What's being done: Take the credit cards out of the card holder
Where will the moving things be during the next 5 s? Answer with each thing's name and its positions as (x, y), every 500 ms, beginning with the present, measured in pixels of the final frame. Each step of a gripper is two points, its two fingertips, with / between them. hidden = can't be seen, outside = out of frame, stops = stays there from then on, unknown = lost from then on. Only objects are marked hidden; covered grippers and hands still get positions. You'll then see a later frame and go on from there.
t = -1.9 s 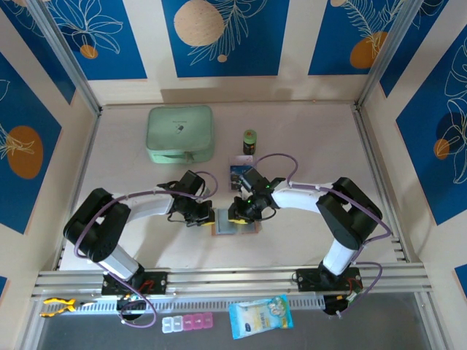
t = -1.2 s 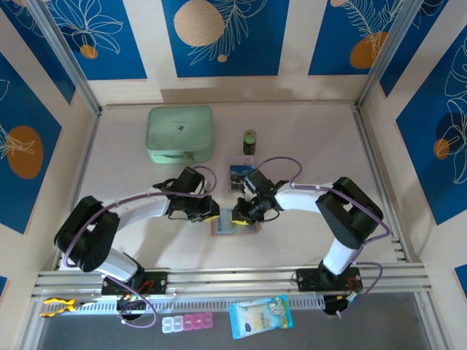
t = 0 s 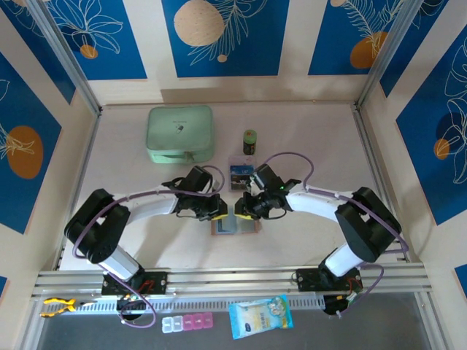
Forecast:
robot's left gripper: (225, 214)/(228, 213) (236, 212)/(238, 211) (245, 211)/(249, 210) (243, 208)/(248, 207) (222, 211)/(225, 210) (215, 217)/(218, 216) (214, 220)/(216, 219) (214, 220)/(216, 219) (214, 219)/(216, 219) (214, 219)/(216, 219) (216, 214)/(218, 214)
robot's right gripper: (239, 209)/(244, 211) (246, 204)/(251, 207) (257, 204)/(261, 207) (258, 205)/(263, 208) (243, 209)/(248, 211) (236, 213)/(241, 215) (234, 212)/(239, 214) (233, 213)/(236, 214) (234, 212)/(239, 214) (236, 212)/(241, 213) (236, 208)/(241, 209)

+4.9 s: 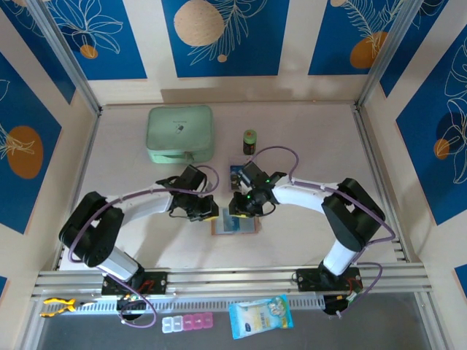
blue credit card: (231, 220) (231, 220) (231, 220) (231, 220) (232, 220) (235, 219) (240, 218) (243, 217) (244, 216) (246, 213) (249, 208)
robot's right gripper: (236, 209)/(241, 210) (239, 210)/(244, 211) (239, 210)/(244, 212) (237, 213)/(242, 214) (238, 213)/(240, 214) (244, 211)/(245, 211) (249, 211)/(250, 212) (248, 212)/(250, 212) (248, 213)/(249, 213) (253, 208)/(253, 208) (260, 207)/(260, 206)

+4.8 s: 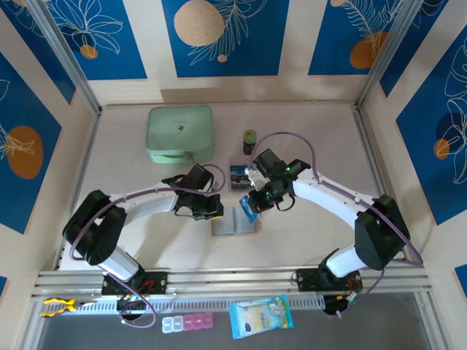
blue credit card: (249, 209) (248, 206) (247, 173) (246, 167) (244, 167) stops
robot's left gripper: (221, 214)/(222, 214) (217, 212)/(218, 212) (213, 210)/(214, 210) (209, 207)/(210, 207) (208, 208)/(209, 208) (207, 210)/(209, 209) (209, 210)/(210, 209) (211, 215)/(211, 214) (212, 221)/(212, 221) stops
robot's right gripper: (257, 205)/(257, 205) (259, 200)/(259, 200) (258, 169)/(258, 169) (255, 158)/(255, 157) (255, 162)/(255, 161) (255, 162)/(256, 161) (253, 162)/(254, 161) (246, 180)/(248, 180) (236, 196)/(238, 196) (231, 204)/(235, 205) (228, 206)/(234, 208)

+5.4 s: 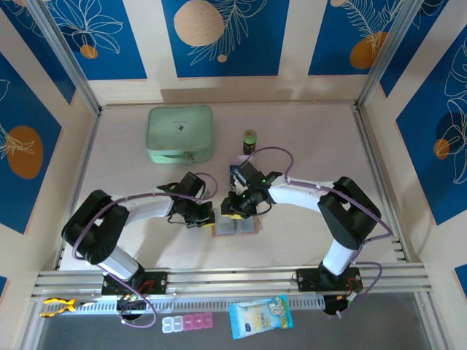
robot's left gripper: (214, 222)/(214, 222) (212, 221)/(212, 221) (212, 221)/(212, 221) (212, 221)/(212, 221) (211, 221)/(211, 221) (213, 212)/(216, 211) (219, 213)/(224, 212) (219, 217)/(224, 215) (222, 217)/(225, 216) (223, 216)/(227, 215) (231, 211)/(234, 210)
robot's right gripper: (226, 210)/(234, 212) (225, 213)/(232, 215) (227, 214)/(234, 216) (229, 216)/(236, 217) (232, 217)/(239, 219) (232, 216)/(239, 219) (233, 216)/(238, 218) (233, 216)/(238, 218) (233, 216)/(238, 218) (236, 208)/(241, 211) (246, 203)/(251, 206)

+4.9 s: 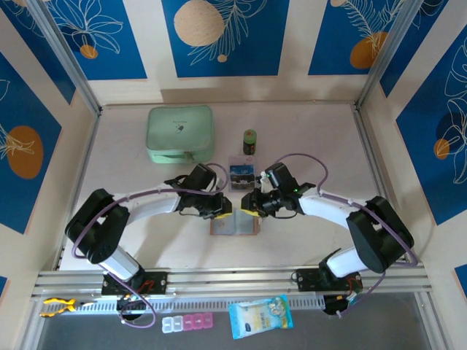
robot's left gripper: (228, 213)/(232, 211) (239, 213)/(241, 212) (244, 213)/(248, 212) (247, 210)/(252, 208) (236, 207)/(242, 205) (219, 210)/(224, 209) (214, 218)/(219, 217) stops
robot's right gripper: (244, 203)/(249, 206) (253, 204)/(259, 207) (257, 205)/(262, 208) (260, 206)/(265, 210) (256, 203)/(261, 206) (240, 208)/(246, 211) (235, 211)/(241, 213) (234, 214)/(238, 216) stops

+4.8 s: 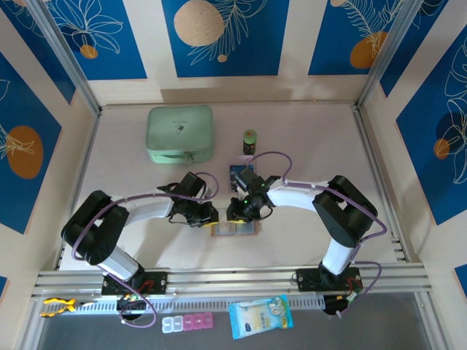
pale pink credit card: (227, 221) (228, 221) (228, 221) (229, 221) (229, 221) (229, 221) (229, 221) (231, 220) (237, 220) (243, 219) (243, 219)
robot's right gripper: (233, 216)/(238, 217) (234, 216)/(239, 217) (234, 212)/(240, 213) (238, 214)/(243, 215) (239, 215)/(244, 216) (236, 216)/(241, 217) (237, 216)/(239, 217) (240, 214)/(241, 215) (249, 214)/(249, 214) stops

